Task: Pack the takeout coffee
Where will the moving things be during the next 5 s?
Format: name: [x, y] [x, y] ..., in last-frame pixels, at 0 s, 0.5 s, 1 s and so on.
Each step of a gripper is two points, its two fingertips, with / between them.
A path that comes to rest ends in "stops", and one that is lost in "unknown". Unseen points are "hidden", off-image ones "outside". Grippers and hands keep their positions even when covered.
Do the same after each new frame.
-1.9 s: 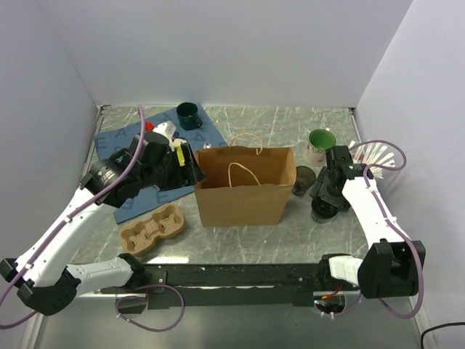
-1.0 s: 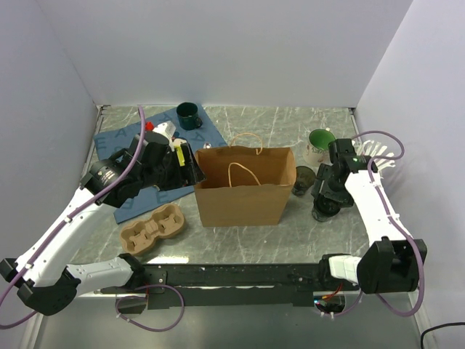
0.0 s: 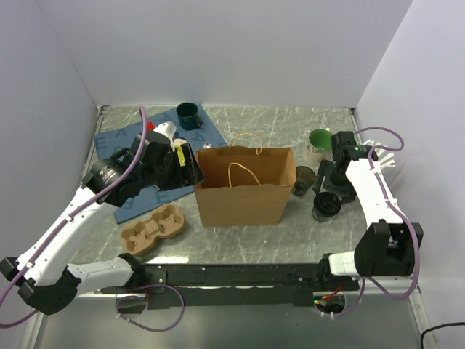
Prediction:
brown paper bag: [244, 186] [244, 186] [244, 186] [244, 186] [244, 186] [244, 186] [244, 187] [246, 189] [247, 195] [247, 198] [247, 200]
dark coffee cup with lid: [325, 207] [325, 207] [324, 207] [324, 207] [327, 178] [312, 148] [284, 160] [264, 174] hidden hidden hidden
robot's left gripper: [181, 181]/[204, 177] [181, 181]/[204, 176] [181, 181]/[204, 176] [181, 180]/[203, 175] [182, 169]/[202, 164] [185, 157]/[199, 154] [198, 155]/[200, 155] [204, 160]/[205, 160] [195, 161]/[207, 161] [185, 178]/[197, 178] [196, 180]/[202, 180]
robot's right gripper: [319, 196]/[341, 203] [318, 198]/[339, 204] [317, 200]/[338, 206] [318, 202]/[337, 207] [323, 180]/[344, 186] [313, 131]/[337, 131] [289, 174]/[308, 164] [263, 181]/[281, 166] [258, 208]/[273, 188] [251, 214]/[267, 195] [250, 215]/[266, 195]

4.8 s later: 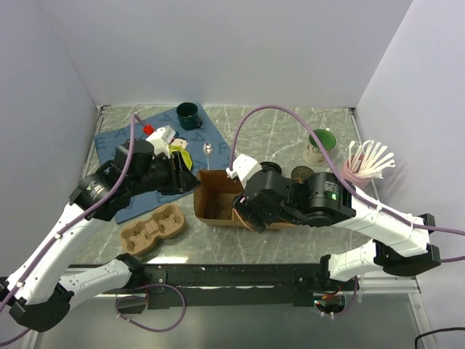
brown paper bag: [247, 199] [248, 201] [248, 203] [248, 204] [248, 207] [247, 211] [246, 216] [245, 213] [245, 207] [249, 201] [251, 199]
robot's left gripper: [191, 182]/[200, 182] [201, 179]/[201, 179] [203, 184]/[203, 184] [202, 187]/[202, 187] [195, 193]/[205, 198] [199, 196]/[200, 197] [202, 200]/[202, 200] [198, 201]/[198, 201] [201, 193]/[201, 193] [205, 193]/[205, 193] [207, 192]/[207, 192]
robot's right gripper: [250, 215]/[266, 195] [250, 215]/[265, 195] [255, 210]/[267, 187] [250, 215]/[259, 192] [250, 216]/[257, 193] [247, 227]/[253, 205] [251, 227]/[257, 205] [257, 223]/[263, 201] [259, 216]/[266, 194] [262, 209]/[270, 188] [259, 216]/[263, 194]

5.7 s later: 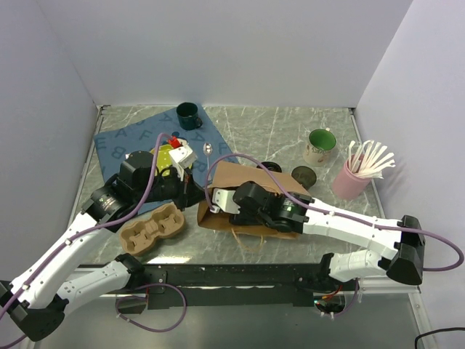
brown paper bag: [253, 201] [253, 201] [252, 199] [254, 198] [255, 205] [253, 211] stops
robot's right gripper: [250, 209]/[253, 188] [252, 207]/[256, 187] [250, 202]/[254, 183] [253, 202]/[260, 182] [258, 213]/[263, 192] [263, 221]/[266, 200] [257, 214]/[260, 194] [260, 211]/[265, 192] [266, 210]/[272, 191] [270, 213]/[275, 194] [271, 216]/[276, 197]

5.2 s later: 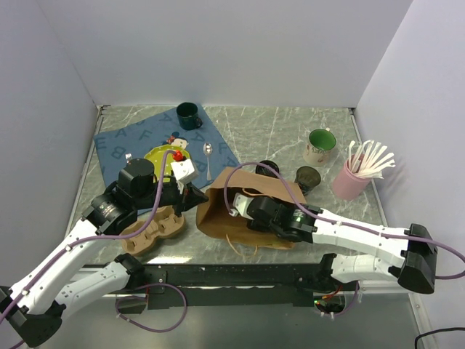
brown paper bag: [251, 209] [251, 209] [251, 208] [251, 206] [251, 206] [251, 206] [251, 206] [251, 204] [250, 203] [249, 200] [248, 198]
robot's right gripper: [271, 216]/[276, 197] [271, 215]/[279, 197] [269, 214]/[277, 196] [267, 211]/[276, 194] [267, 212]/[276, 194] [268, 212]/[277, 194] [269, 211]/[279, 194] [274, 209]/[283, 191] [271, 206]/[279, 189] [268, 203]/[276, 186] [266, 200]/[275, 184]

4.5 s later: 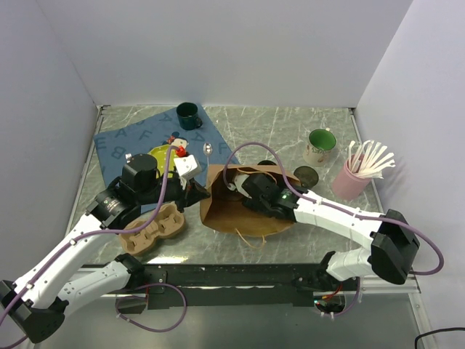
brown paper bag: [249, 200] [248, 198] [248, 196] [247, 194] [249, 194] [252, 195] [254, 194] [254, 193] [255, 190] stops
robot's right gripper: [268, 203]/[276, 186] [266, 200]/[275, 184] [265, 199]/[275, 183] [264, 197]/[274, 181] [266, 201]/[277, 181] [271, 204]/[284, 182] [274, 207]/[286, 185] [272, 206]/[284, 184] [270, 203]/[283, 181] [269, 200]/[283, 178] [269, 198]/[284, 176]

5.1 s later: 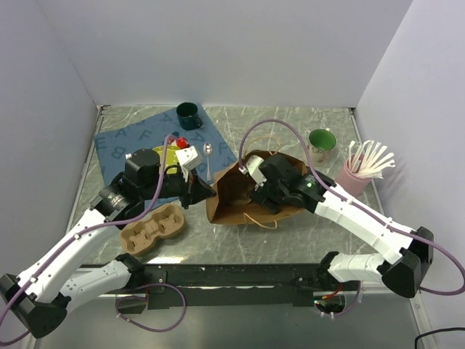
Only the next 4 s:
robot's right gripper: [270, 200]/[284, 178] [268, 201]/[281, 179] [265, 197]/[278, 176] [264, 195]/[277, 173] [265, 193]/[278, 173] [270, 191]/[282, 174] [269, 193]/[282, 176] [272, 200]/[284, 184] [269, 190]/[281, 175]

